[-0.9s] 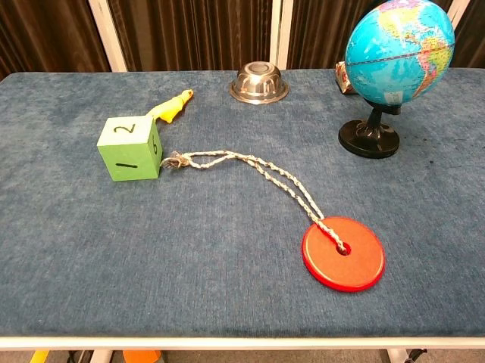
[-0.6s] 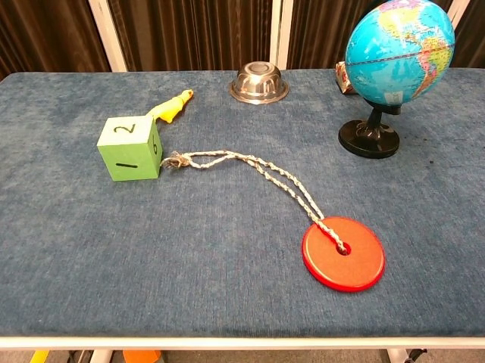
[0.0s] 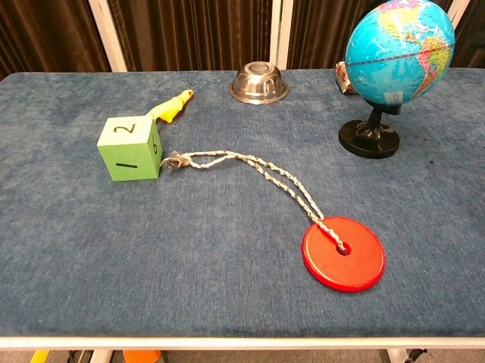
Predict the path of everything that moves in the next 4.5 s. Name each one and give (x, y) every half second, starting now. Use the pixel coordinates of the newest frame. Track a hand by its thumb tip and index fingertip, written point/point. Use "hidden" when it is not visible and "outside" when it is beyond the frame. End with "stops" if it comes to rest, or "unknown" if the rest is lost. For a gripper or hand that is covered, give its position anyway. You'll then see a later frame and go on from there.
right hand: outside (433, 118)/(410, 26) (449, 116)/(430, 27) outside (461, 114)/(447, 16) (442, 126)/(419, 36) outside (456, 116)/(440, 20) (437, 122)/(416, 31) outside

